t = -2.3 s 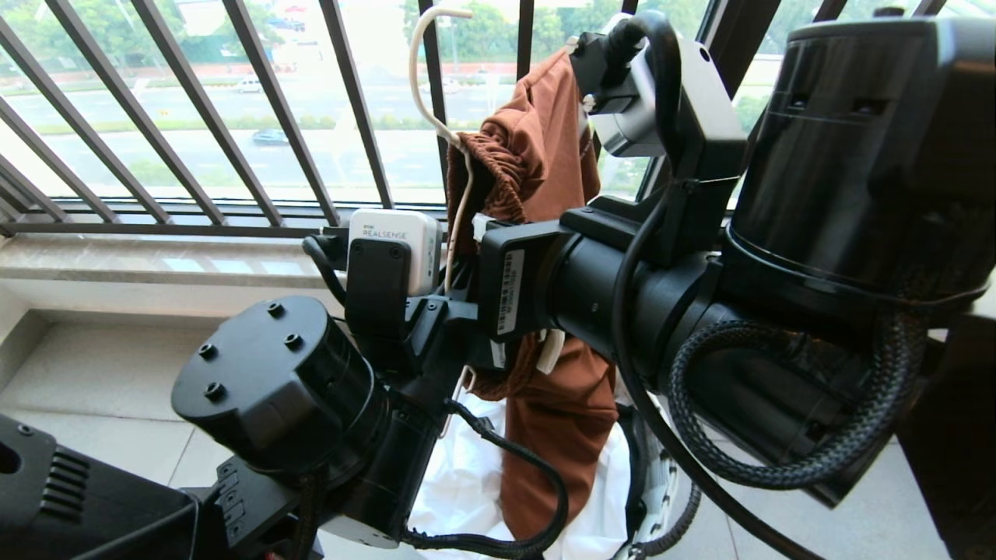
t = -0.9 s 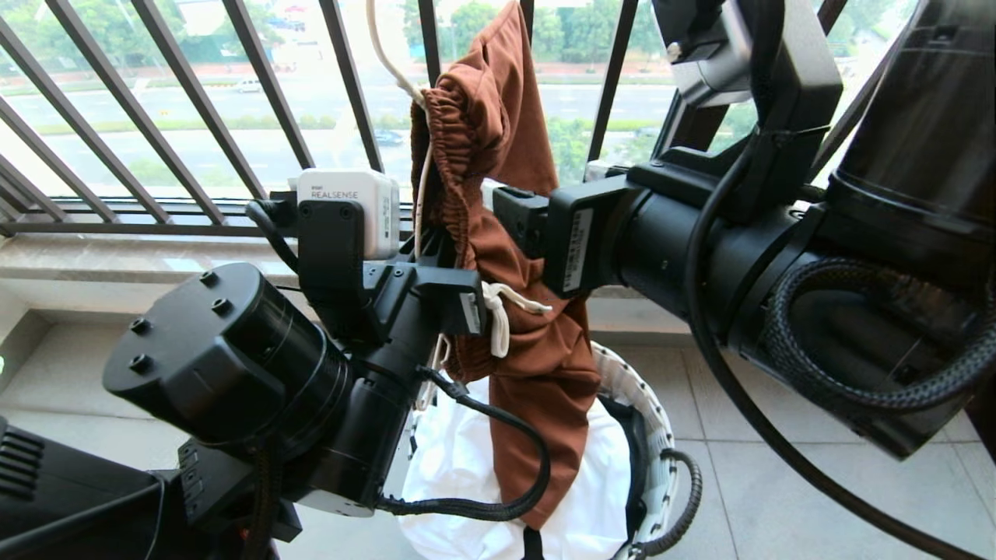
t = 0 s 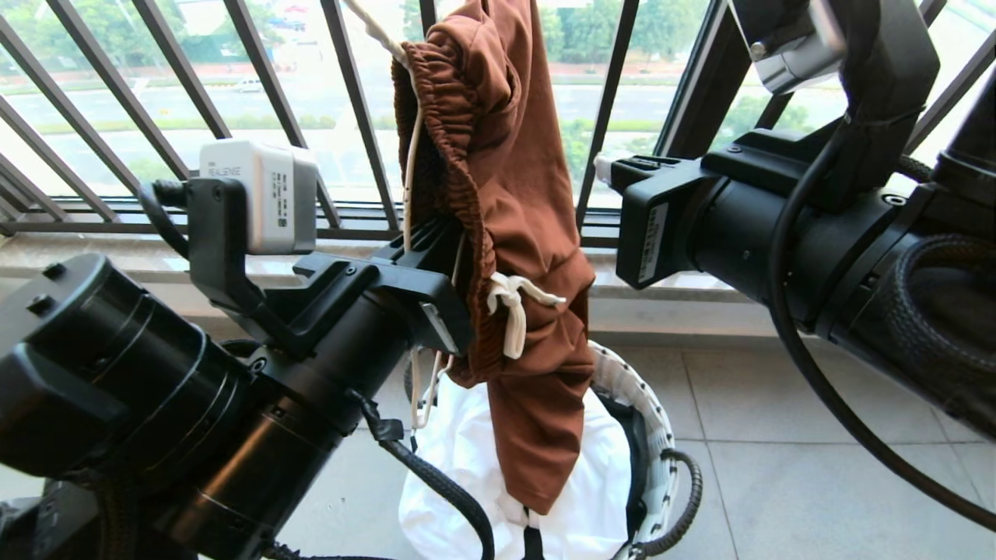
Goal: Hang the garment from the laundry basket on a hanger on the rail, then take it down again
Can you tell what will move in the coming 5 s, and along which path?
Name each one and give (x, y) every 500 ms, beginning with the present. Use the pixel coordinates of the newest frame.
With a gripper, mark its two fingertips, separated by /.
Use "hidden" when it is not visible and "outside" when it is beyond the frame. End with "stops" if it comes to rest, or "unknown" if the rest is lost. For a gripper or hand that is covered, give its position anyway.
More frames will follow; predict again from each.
brown shorts: (501, 233) (497, 245) (493, 257) (493, 268) (501, 280) (514, 302) (524, 318) (528, 327) (529, 332) (531, 340) (534, 350)
white wire hanger: (445, 168) (432, 201) (418, 234) (409, 266) (408, 296) (413, 333) (421, 363) (426, 369) (429, 363) stops
robot's left gripper: (459, 211)/(467, 212) (480, 268)/(487, 270) (454, 285)/(459, 287) (438, 333)/(440, 337) (437, 409)/(438, 417) (440, 473)/(440, 485) (438, 522)/(437, 536) (432, 530)/(429, 546) (432, 527)/(430, 542) (424, 532)/(421, 547) (415, 530)/(412, 546)
robot's right gripper: (604, 159)/(606, 158) (644, 141)/(646, 140) (676, 131)/(678, 130) (653, 136)/(654, 135) (647, 151)/(661, 125) (661, 145)/(671, 59) (623, 234)/(619, 111) (556, 227)/(568, 105) (550, 310)/(550, 167) (511, 369)/(509, 202) (488, 390)/(488, 224)

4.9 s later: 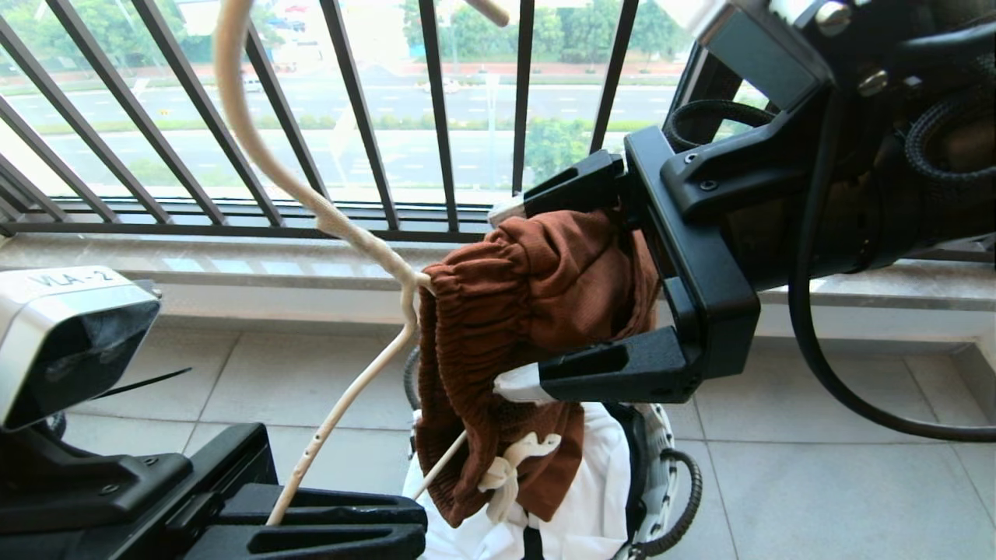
brown shorts: (532, 348) (544, 364) (556, 379) (568, 383) (602, 356) (632, 331) (638, 311) (636, 290) (634, 277) (638, 274) (646, 270)
white wire hanger: (433, 361) (436, 365) (438, 368) (451, 355) (506, 275) (552, 205) (560, 173) (557, 139) (553, 119) (556, 115) (564, 107)
robot's left gripper: (417, 531)/(414, 547) (409, 531)/(405, 549) (404, 527)/(399, 549) (412, 456)/outside (307, 282)/(193, 381) (195, 176)/(129, 156) (222, 262)/(220, 260) (380, 372)/(382, 372) (415, 373)/(444, 369) (415, 370)/(470, 360) (410, 361)/(472, 343)
robot's right gripper: (490, 392)/(490, 222) (479, 342)/(479, 261) (483, 312)/(482, 288) (493, 319)/(493, 296) (576, 261)/(576, 250) (603, 241)/(604, 232) (612, 200)/(614, 192) (606, 160)/(608, 154) (605, 150)/(607, 144) (610, 146)/(612, 140) (621, 139)/(623, 133)

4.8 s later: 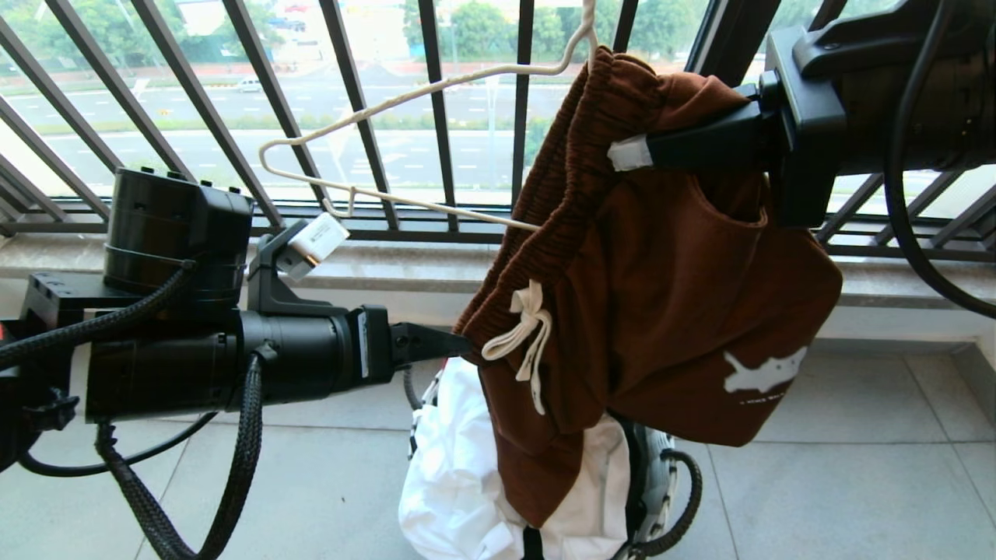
brown shorts: (644, 269) (649, 271) (650, 274) (650, 278) (640, 268) (626, 265) (623, 266) (618, 281) (610, 306) (595, 328) (555, 338)
white wire hanger: (560, 107) (570, 107) (572, 112) (573, 116) (556, 106) (528, 104) (521, 105) (539, 130) (573, 171) (579, 208) (544, 233)
robot's left gripper: (413, 362)/(473, 344) (412, 349)/(474, 332) (410, 348)/(471, 328) (406, 345)/(467, 324) (411, 345)/(470, 324) (421, 355)/(479, 333) (430, 355)/(473, 340) (430, 331)/(433, 330) (368, 282)/(370, 281) (344, 265)/(347, 264) (335, 233)/(337, 231)
robot's right gripper: (617, 139)/(618, 133) (625, 139)/(626, 133) (626, 146)/(628, 139) (628, 149)/(629, 143) (611, 139)/(613, 132) (589, 139)/(591, 132) (580, 142)/(582, 134) (603, 147)/(604, 140) (637, 193)/(638, 188) (639, 243)/(640, 237) (595, 269)/(596, 264)

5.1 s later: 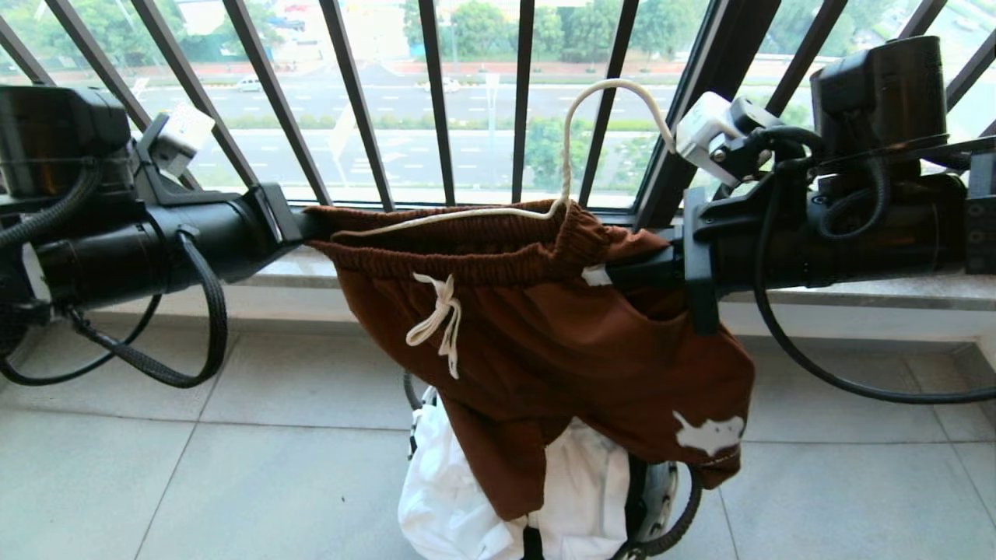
brown shorts: (549, 339) (534, 316) (539, 301) (552, 274) (546, 258) (537, 230) (529, 207) (536, 196) (559, 188) (572, 196) (576, 218)
white wire hanger: (538, 236) (523, 223) (529, 207) (560, 187) (574, 171) (584, 148) (590, 125) (603, 107) (626, 85) (621, 87) (596, 108)
robot's left gripper: (334, 223)/(337, 221) (399, 177)/(402, 175) (450, 150)/(454, 149) (392, 96)/(396, 94) (352, 62)/(357, 60) (296, 11)/(301, 9) outside outside outside outside (477, 53)/(482, 50)
robot's right gripper: (589, 267)/(590, 263) (567, 254)/(569, 250) (568, 224)/(570, 220) (613, 200)/(615, 197) (630, 185)/(632, 182) (640, 167)/(643, 164) (652, 147)/(655, 144) (678, 130)/(681, 127) (709, 103)/(712, 101) (689, 116)/(692, 114) (648, 127)/(651, 125)

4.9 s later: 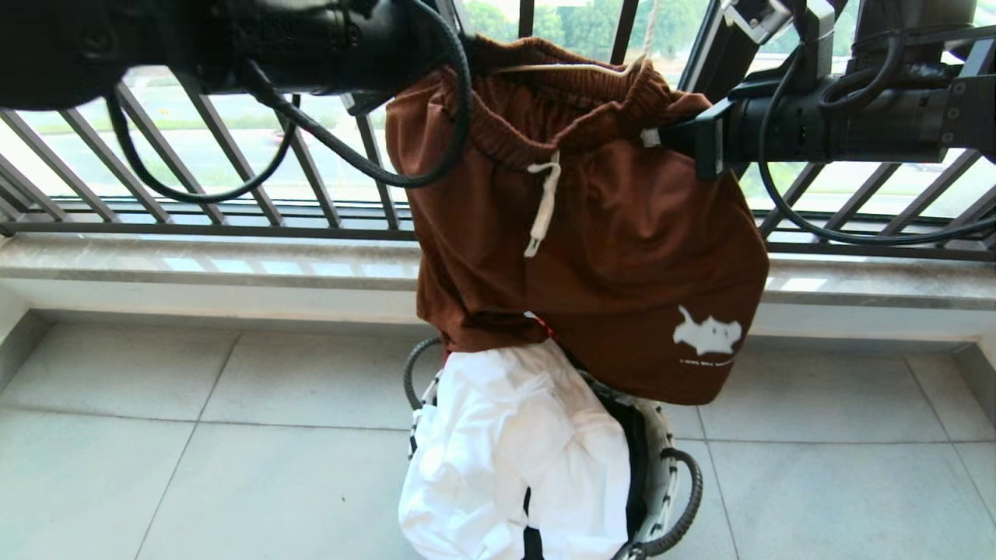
brown shorts: (576, 215) (574, 235) (554, 214) (559, 209) (540, 208) (534, 216) (542, 224) (550, 225) (552, 224) (554, 230) (559, 240)
white wire hanger: (601, 106) (563, 118) (539, 113) (542, 111) (538, 110) (536, 131) (541, 137) (554, 138) stops
robot's left gripper: (466, 46)/(471, 43) (495, 64)/(499, 61) (500, 15)/(505, 11) outside outside outside outside outside outside outside (522, 20)/(549, 14)
robot's right gripper: (651, 129)/(655, 127) (606, 138)/(610, 136) (585, 135)/(589, 133) (589, 134)/(592, 132) (586, 137)/(589, 136) (578, 153)/(580, 152) (580, 165)/(582, 164) (597, 169)/(598, 168) stops

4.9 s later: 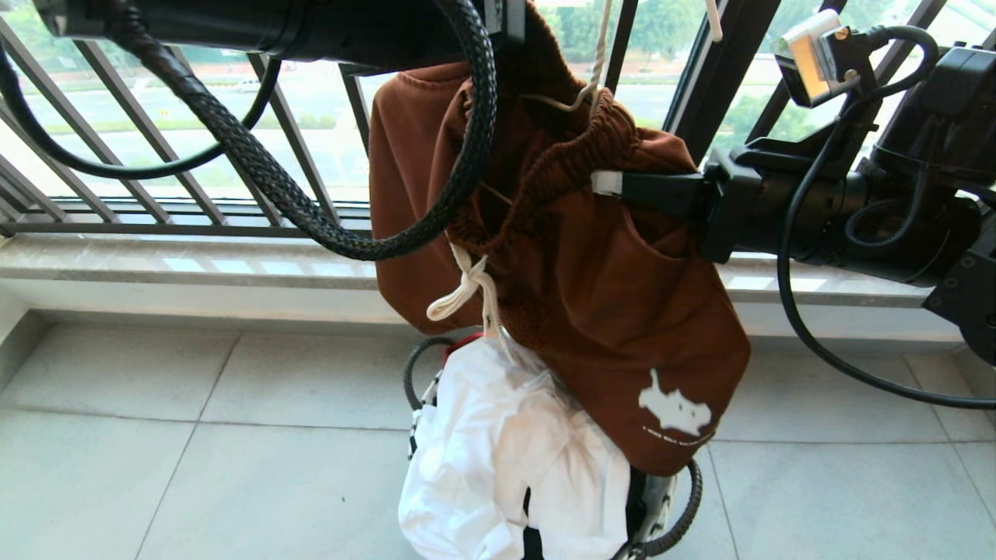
brown shorts: (557, 238) (575, 252) (604, 257) (606, 257) (608, 257) (611, 255) (612, 255) (612, 254) (612, 254) (612, 255) (589, 239)
white wire hanger: (556, 134) (567, 133) (582, 124) (585, 124) (586, 123) (589, 121) (590, 119) (590, 118) (590, 118) (590, 121) (579, 105)
robot's left gripper: (524, 19)/(538, 16) (486, 28)/(581, 14) (422, 21)/outside (356, 40)/(477, 21) (374, 54)/(427, 48) (396, 99)/(400, 99) (384, 141)/(388, 141) (373, 115)/(419, 110) (384, 133)/(456, 126) (406, 122)/(456, 116) (409, 84)/(413, 84)
robot's right gripper: (597, 172)/(599, 170) (604, 167)/(605, 166) (616, 147)/(617, 146) (620, 145)/(622, 144) (621, 144)/(622, 143) (625, 142)/(626, 141) stops

